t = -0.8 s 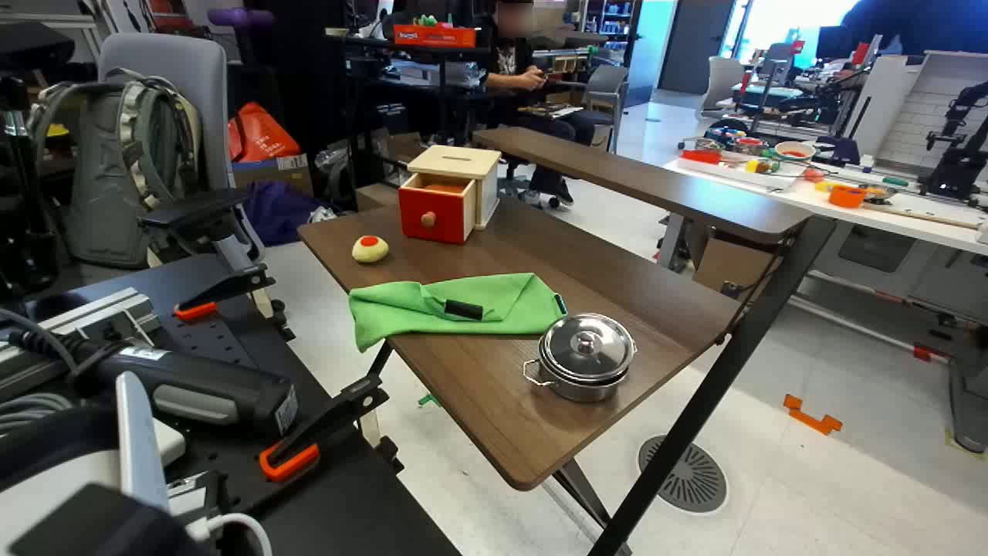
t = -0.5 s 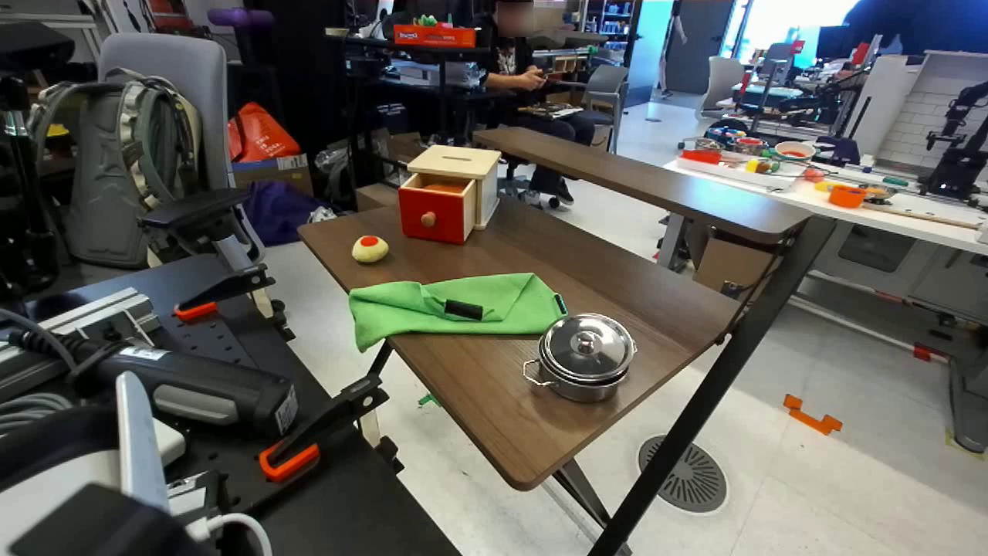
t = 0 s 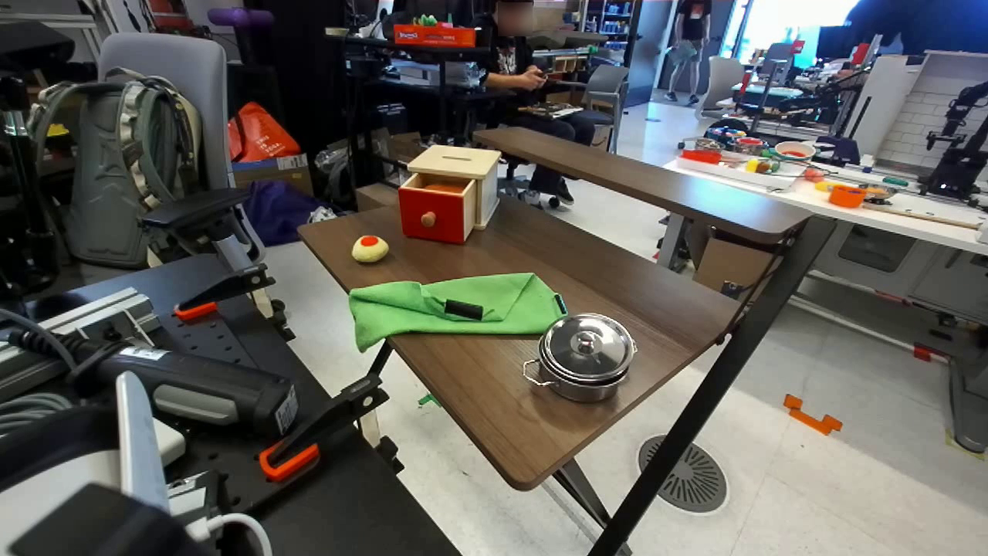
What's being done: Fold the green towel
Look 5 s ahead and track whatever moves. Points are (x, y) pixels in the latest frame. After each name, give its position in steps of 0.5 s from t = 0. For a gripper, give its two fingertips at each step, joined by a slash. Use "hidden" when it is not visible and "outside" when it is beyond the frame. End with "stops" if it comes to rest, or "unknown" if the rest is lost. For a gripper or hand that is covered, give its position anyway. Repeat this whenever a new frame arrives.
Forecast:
gripper: outside (419, 81)/(350, 78) (464, 171)/(396, 167) (485, 185)/(429, 169) (487, 185)/(434, 165) (520, 193)/(459, 185) (562, 215)/(501, 219) (575, 250)/(513, 254) (588, 264)/(524, 262) (602, 277)/(534, 272) (596, 295)/(530, 287)

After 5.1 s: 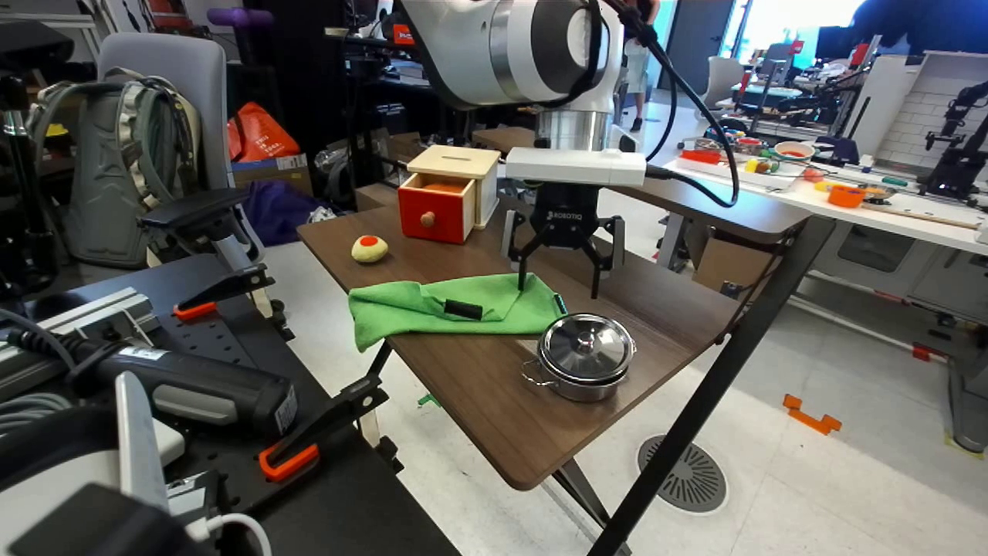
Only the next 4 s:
green towel: (454, 307) (454, 307) (459, 308) (476, 308) (504, 300) (505, 299) (485, 306) (479, 310) (472, 314)
gripper: (592, 297)/(526, 290) (576, 307)/(537, 304) (559, 309)/(556, 309) (576, 294)/(573, 294) (603, 251)/(600, 251) (571, 247)/(568, 248) (515, 277)/(512, 277) (501, 298)/(492, 299) (525, 295)/(480, 301)

